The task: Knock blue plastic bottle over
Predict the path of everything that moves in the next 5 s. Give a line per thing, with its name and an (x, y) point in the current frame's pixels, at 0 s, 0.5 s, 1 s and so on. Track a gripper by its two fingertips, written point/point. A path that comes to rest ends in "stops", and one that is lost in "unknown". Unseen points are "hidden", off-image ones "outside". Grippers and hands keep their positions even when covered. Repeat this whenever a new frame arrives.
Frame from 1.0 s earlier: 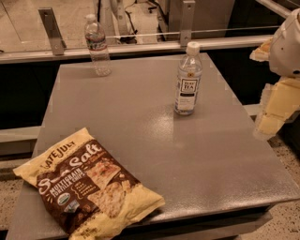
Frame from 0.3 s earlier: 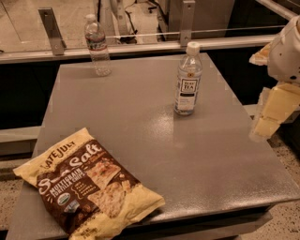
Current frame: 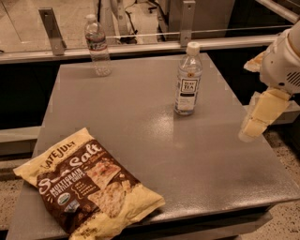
plastic tea bottle with blue and white label: (188, 82) (188, 82) (188, 82) (188, 82) (188, 82) (188, 82) (187, 82) (176, 92) (151, 120) (178, 139) (218, 149)
robot gripper: (245, 138)/(245, 66) (231, 136)/(238, 72) (220, 132)/(232, 74) (211, 126)/(226, 72) (199, 121)/(217, 71) (190, 121)/(206, 68) (182, 118)/(197, 62) (171, 115)/(184, 59) (156, 115)/(165, 60) (144, 116)/(153, 63) (141, 118)/(150, 67)

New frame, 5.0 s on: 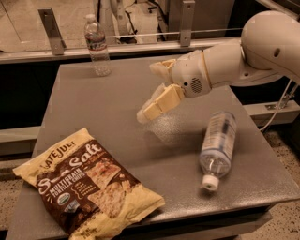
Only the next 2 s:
plastic tea bottle with blue and white label: (218, 149) (251, 158) (256, 160) (253, 159) (260, 161)
robot gripper: (141, 118)/(150, 67) (145, 120)/(156, 71) (150, 120)/(162, 73) (160, 119)/(173, 74) (179, 114)/(194, 72)

